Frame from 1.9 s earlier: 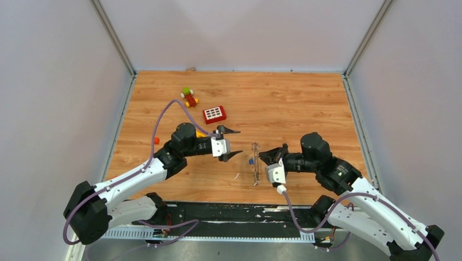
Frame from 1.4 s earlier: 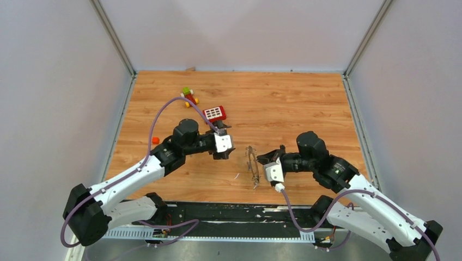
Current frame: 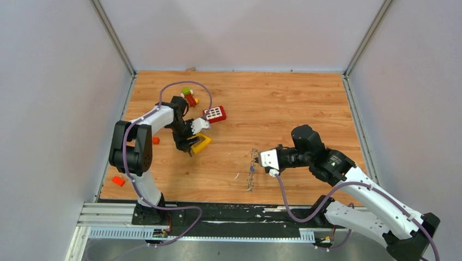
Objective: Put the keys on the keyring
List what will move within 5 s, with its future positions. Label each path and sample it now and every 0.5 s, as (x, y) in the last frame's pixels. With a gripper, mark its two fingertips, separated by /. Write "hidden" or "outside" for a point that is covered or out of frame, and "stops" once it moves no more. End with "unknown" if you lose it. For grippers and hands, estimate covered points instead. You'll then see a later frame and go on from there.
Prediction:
large metal keyring with blue tag: (252, 170) (251, 171) (252, 169) (252, 169) (251, 169) (251, 169) (251, 170) (250, 170) (248, 171) (243, 165) (242, 165)
small key with black head: (189, 153) (189, 153) (189, 153) (189, 153) (189, 153) (189, 153) (190, 151) (191, 149) (202, 149) (218, 140) (229, 149)
robot's left gripper: (184, 141)/(187, 151) (187, 143)/(188, 149) (188, 148)/(188, 149) (185, 144)/(187, 153) (183, 144)/(184, 154) (183, 147)/(184, 152) (185, 148)/(185, 148) (189, 146)/(189, 146) (201, 149)/(201, 149) (221, 130)/(221, 130) (235, 148)/(235, 148)
robot's right gripper: (254, 161)/(254, 160) (254, 161)/(254, 160) (254, 161)/(254, 160) (254, 161)/(254, 160) (254, 161)/(254, 160) (254, 161)/(254, 160) (254, 161)/(254, 160) (254, 161)/(254, 160) (252, 162)/(252, 161) (245, 151)/(245, 150) (246, 157)/(246, 156)

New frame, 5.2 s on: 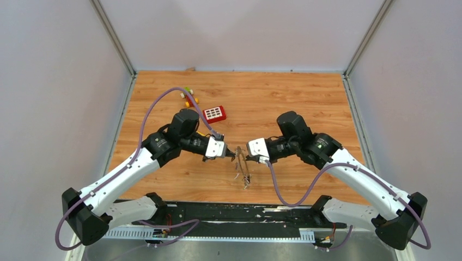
large metal keyring with blue tag: (242, 167) (243, 171) (243, 175) (244, 178) stops
small key with black head: (233, 157) (235, 162) (236, 165) (237, 166) (238, 167) (238, 169) stops
robot's left gripper: (235, 156)/(235, 156) (235, 161)/(235, 161) (240, 167)/(240, 167) (238, 165)/(238, 165) (239, 167)/(239, 167) (240, 169)/(240, 169) stops
robot's right gripper: (246, 159)/(246, 159) (246, 166)/(245, 165) (246, 166)/(246, 165) (245, 171)/(245, 170) stops

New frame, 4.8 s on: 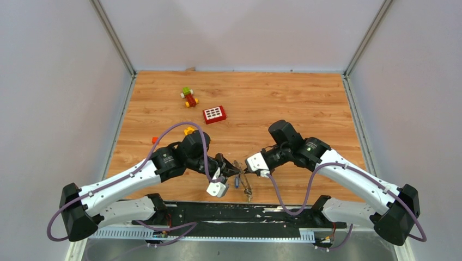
large metal keyring with blue tag: (243, 180) (243, 180) (243, 179) (243, 179) (243, 178) (243, 177) (243, 174) (243, 169) (243, 167) (243, 164) (242, 161)
small key with black head: (238, 172) (238, 172) (240, 171) (240, 171) (239, 170) (239, 170) (240, 165) (240, 160) (240, 157) (240, 156) (239, 152)
robot's left gripper: (239, 172)/(239, 172) (240, 172)/(240, 172) (241, 172)/(241, 172) (240, 173)/(240, 173) (240, 172)/(240, 172) (240, 171)/(240, 171) (241, 166)/(241, 166) (242, 161)/(242, 161) (241, 158)/(241, 158) (241, 158)/(241, 159) (240, 148)/(238, 162)
robot's right gripper: (244, 172)/(244, 172) (244, 172)/(244, 172) (244, 172)/(244, 171) (244, 172)/(244, 171) (244, 171)/(244, 171) (245, 169)/(245, 168) (245, 165)/(244, 164) (245, 159)/(245, 158) (246, 157)/(246, 156) (246, 154)/(246, 153) (245, 148)/(245, 147)

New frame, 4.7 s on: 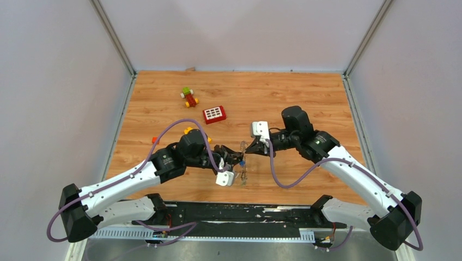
large metal keyring with blue tag: (243, 163) (242, 159) (241, 155) (242, 152) (243, 153) stops
small key with black head: (240, 155) (239, 150) (237, 146) (237, 143) (239, 144) stops
robot's left gripper: (242, 156)/(240, 161) (236, 140)/(234, 159) (234, 130)/(236, 146) (241, 138)/(241, 151) (243, 137)/(243, 145) (245, 138)/(245, 142) (245, 136)/(245, 143) (244, 135)/(245, 143) (245, 138)/(246, 143) stops
robot's right gripper: (245, 151)/(245, 150) (245, 144)/(245, 144) (244, 140)/(244, 139) stops

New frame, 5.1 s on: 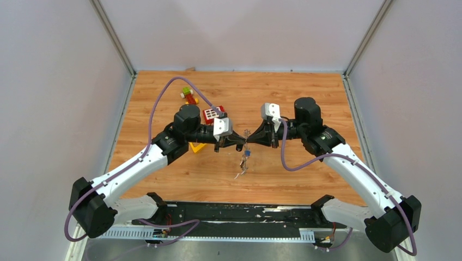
large metal keyring with blue tag: (245, 151) (245, 151) (245, 150) (245, 151) (244, 151) (241, 151) (237, 152) (235, 154) (237, 153) (239, 153) (242, 153)
small key with black head: (239, 147) (240, 145) (240, 143) (241, 143) (242, 142) (238, 141) (232, 141) (233, 141) (234, 142) stops
robot's left gripper: (246, 142)/(246, 142) (245, 142)/(245, 142) (244, 137)/(244, 146) (246, 139)/(246, 142) (246, 140)/(246, 140) (242, 139)/(242, 139) (236, 137)/(236, 137) (236, 142)/(236, 142) (240, 141)/(240, 141) (239, 141)/(239, 141) (235, 139)/(235, 145)

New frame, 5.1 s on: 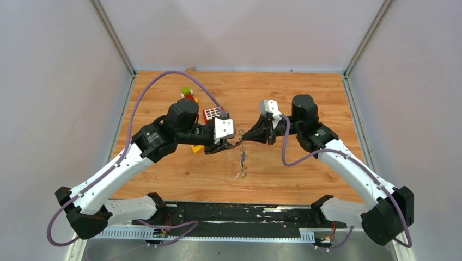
small key with black head: (238, 144) (239, 148) (240, 149) stops
robot's left gripper: (234, 138)/(235, 147) (238, 136)/(239, 148) (243, 138)/(244, 145) (245, 142)/(245, 148) (246, 144)/(246, 147) (245, 146)/(245, 150) (245, 145)/(244, 153) (243, 140)/(242, 149) (245, 142)/(244, 147) (245, 141)/(245, 151) (241, 136)/(241, 149)

